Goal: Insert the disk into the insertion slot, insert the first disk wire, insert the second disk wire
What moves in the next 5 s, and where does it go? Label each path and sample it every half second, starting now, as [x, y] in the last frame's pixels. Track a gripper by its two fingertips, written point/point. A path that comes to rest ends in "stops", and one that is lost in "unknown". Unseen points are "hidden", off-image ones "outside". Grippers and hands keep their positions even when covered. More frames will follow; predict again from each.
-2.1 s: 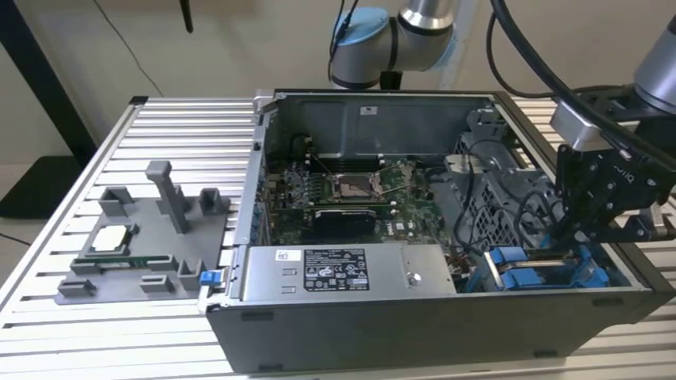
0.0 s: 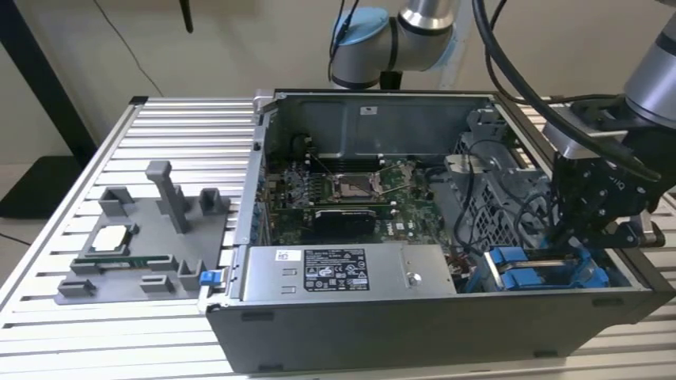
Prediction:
gripper: [558, 248]/[558, 248] [544, 213]/[587, 274] [548, 206]/[592, 268] [552, 201]/[597, 263] [556, 193]/[603, 255] [558, 184]/[606, 244] [553, 176]/[599, 234] [558, 171]/[604, 227] [568, 171]/[616, 227] [569, 173]/[617, 229] [568, 176]/[615, 232]

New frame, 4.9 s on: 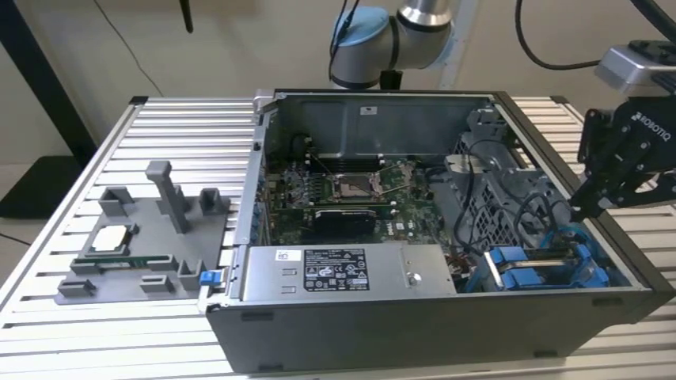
gripper: [568, 175]/[616, 232] [580, 212]/[580, 212] [578, 213]/[578, 213] [577, 212]/[577, 212] [576, 205]/[576, 205] [573, 199]/[573, 199] [571, 195]/[571, 195] [568, 198]/[568, 198] [562, 203]/[562, 203] [551, 206]/[551, 206] [538, 209]/[538, 209]

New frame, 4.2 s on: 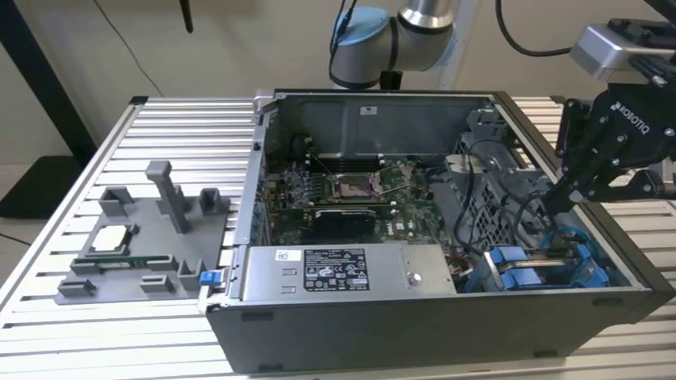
gripper: [558, 204]/[558, 204] [546, 207]/[546, 207] [534, 209]/[534, 209] [532, 209]/[532, 209] [531, 211]/[531, 211] [531, 214]/[531, 214] [530, 219]/[530, 219] [532, 222]/[532, 222] [539, 228]/[539, 228] [546, 235]/[546, 235] [549, 236]/[549, 236]

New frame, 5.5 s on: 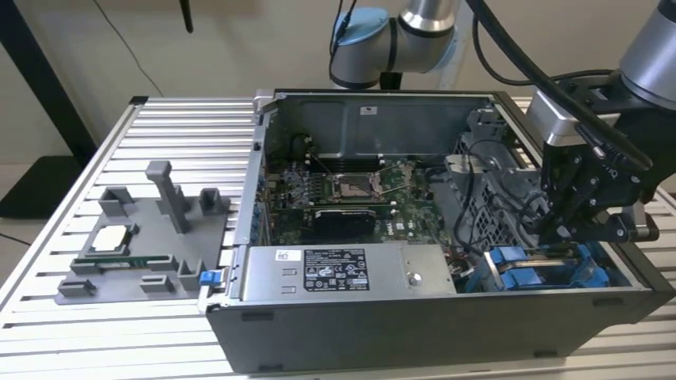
gripper: [548, 236]/[548, 236] [548, 236]/[548, 236] [551, 237]/[551, 237] [549, 239]/[549, 239] [547, 241]/[547, 241] [548, 242]/[548, 242] [548, 242]/[548, 242] [546, 245]/[546, 245] [535, 204]/[576, 268] [542, 193]/[585, 258] [545, 188]/[590, 253]

